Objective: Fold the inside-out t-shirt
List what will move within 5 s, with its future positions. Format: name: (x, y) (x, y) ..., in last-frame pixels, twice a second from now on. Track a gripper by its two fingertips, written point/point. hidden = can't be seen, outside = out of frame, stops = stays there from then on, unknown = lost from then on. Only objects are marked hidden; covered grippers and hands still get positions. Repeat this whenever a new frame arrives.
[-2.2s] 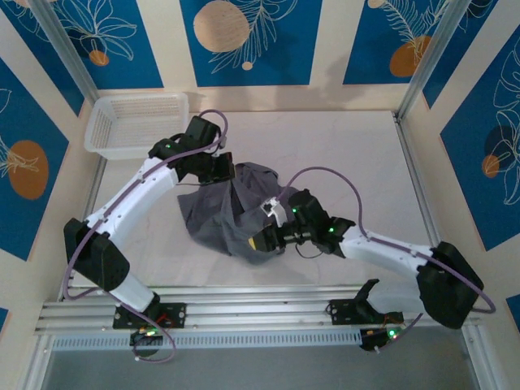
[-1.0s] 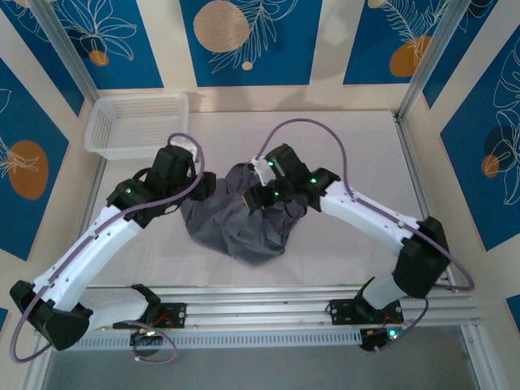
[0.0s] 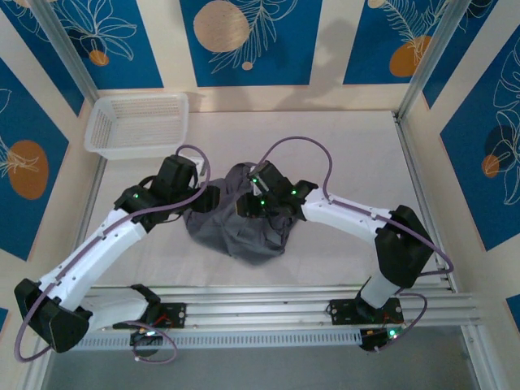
gray t-shirt: (241, 211) (245, 209) (250, 203) (243, 177) (233, 146) (240, 149) (257, 175) (268, 190) stops
robot's left gripper: (195, 191)/(214, 194) (200, 200)/(217, 202) (226, 227)/(249, 234) (237, 213)/(237, 213) (198, 70)/(198, 70) (238, 102)/(253, 106) (221, 208)/(232, 209) (207, 250)/(220, 248) (208, 255)/(221, 252) stops
robot's right gripper: (240, 208)/(249, 208) (244, 187)/(244, 187) (267, 123)/(268, 123) (283, 110)/(283, 110) (321, 86)/(321, 86) (353, 108)/(353, 108) (368, 155)/(369, 155) (361, 149)/(361, 149) stops

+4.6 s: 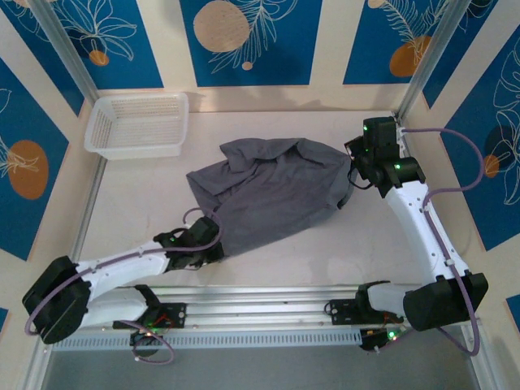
gray t-shirt: (268, 190) (268, 190) (268, 190) (268, 190) (272, 176) (281, 141) (304, 135) (297, 153) (288, 121) (289, 135) (298, 150)
robot's left gripper: (212, 254)/(219, 252) (210, 256)/(218, 253) (212, 254)/(221, 251) (215, 254)/(221, 252) (218, 252)/(218, 252) (167, 120)/(167, 120) (116, 47)/(116, 47) (119, 43)/(119, 43) (160, 42)/(160, 42) (98, 43)/(98, 43) (135, 20)/(135, 20)
robot's right gripper: (357, 148)/(357, 149) (356, 149)/(356, 149) (356, 149)/(356, 149) (356, 149)/(356, 149) (356, 149)/(356, 149) (410, 70)/(410, 70) outside outside outside outside outside

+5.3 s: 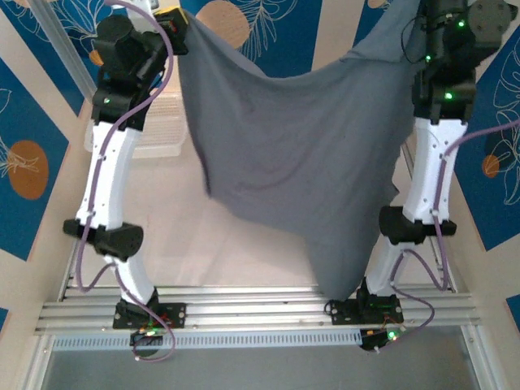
gray t-shirt: (308, 147) (304, 147) (299, 147) (296, 153) (295, 180) (295, 187) (295, 186) (293, 183) stops
robot's left gripper: (176, 8)/(176, 8) outside (222, 157)/(222, 157) (208, 170)/(208, 170) (172, 192)/(188, 192) (212, 159)/(216, 158) (224, 144)/(224, 144) (222, 139)/(222, 139) (215, 139)/(222, 133) (213, 145)/(227, 141) (205, 180)/(224, 179)
robot's right gripper: outside outside (340, 174)/(340, 174) (359, 191)/(359, 191) (400, 215)/(393, 237) (360, 167)/(362, 172) (351, 163)/(351, 164) (342, 150)/(342, 151) (342, 152)/(343, 153) (371, 223)/(374, 230) (366, 219)/(370, 225)

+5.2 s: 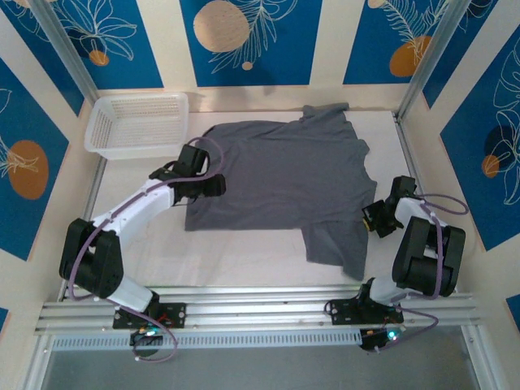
gray t-shirt: (291, 180) (291, 180) (292, 180) (292, 180) (292, 182) (294, 177) (295, 169) stops
robot's left gripper: (202, 188)/(221, 186) (183, 232)/(199, 225) (183, 229)/(195, 223) (185, 229)/(191, 226) (184, 232)/(184, 232) (187, 195)/(187, 195) (184, 190)/(184, 190) (188, 191)/(197, 185) (189, 172)/(207, 167) (204, 180)/(222, 179) (203, 179)/(221, 179)
robot's right gripper: (367, 222)/(367, 223) (372, 211)/(372, 211) (371, 209)/(371, 210) (371, 209)/(371, 209) (376, 225)/(376, 225) (380, 200)/(380, 201) (373, 184)/(373, 184) (366, 184)/(371, 192) (370, 198)/(378, 211) (360, 230)/(365, 238) (357, 213)/(357, 213)

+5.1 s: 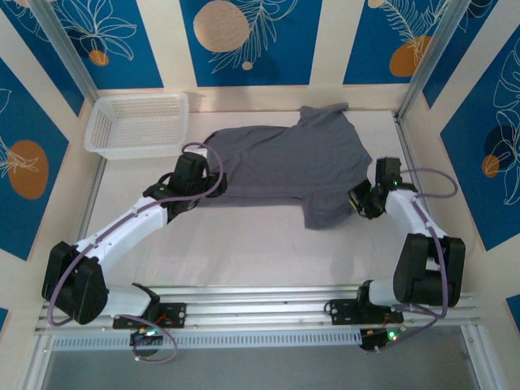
gray t-shirt: (292, 166) (289, 163) (288, 163) (289, 174) (296, 202) stops
robot's left gripper: (203, 179)/(221, 179) (202, 184)/(221, 182) (224, 174)/(224, 174) (218, 195)/(218, 195) (225, 235)/(225, 235) (209, 176)/(227, 173) (212, 179)/(232, 179) (215, 182)/(235, 182) (213, 165)/(230, 164) (210, 169)/(223, 168) (209, 173)/(220, 173)
robot's right gripper: (353, 202)/(354, 202) (345, 134)/(351, 146) (325, 184)/(326, 185) (327, 202)/(327, 202) (339, 236)/(340, 236) (357, 138)/(364, 141) (353, 155)/(362, 155) (346, 152)/(357, 152) (352, 149)/(353, 149) (362, 132)/(363, 132) (357, 138)/(358, 138)

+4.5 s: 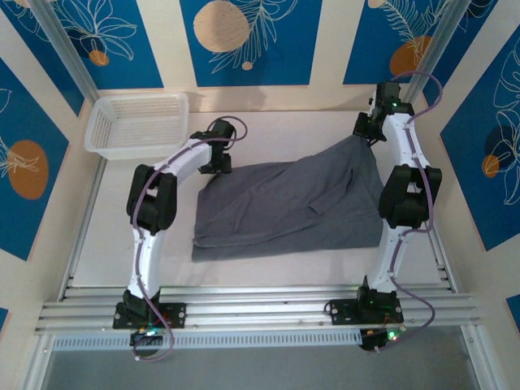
robot's left gripper: (210, 169)/(223, 169) (209, 173)/(220, 173) (211, 166)/(213, 166) (209, 165)/(218, 165) (213, 168)/(219, 168) (215, 169)/(216, 169) (196, 162)/(196, 162) (201, 161)/(201, 161) (197, 160)/(197, 160) (192, 175)/(192, 175) (195, 196)/(195, 196)
robot's right gripper: (362, 132)/(362, 132) (357, 138)/(358, 138) (356, 138)/(357, 138) (357, 137)/(357, 137) (357, 137)/(357, 138) (357, 136)/(357, 136) (370, 139)/(371, 139) (364, 146)/(364, 146) (372, 151)/(372, 151) (379, 157)/(379, 157) (378, 189)/(378, 189)

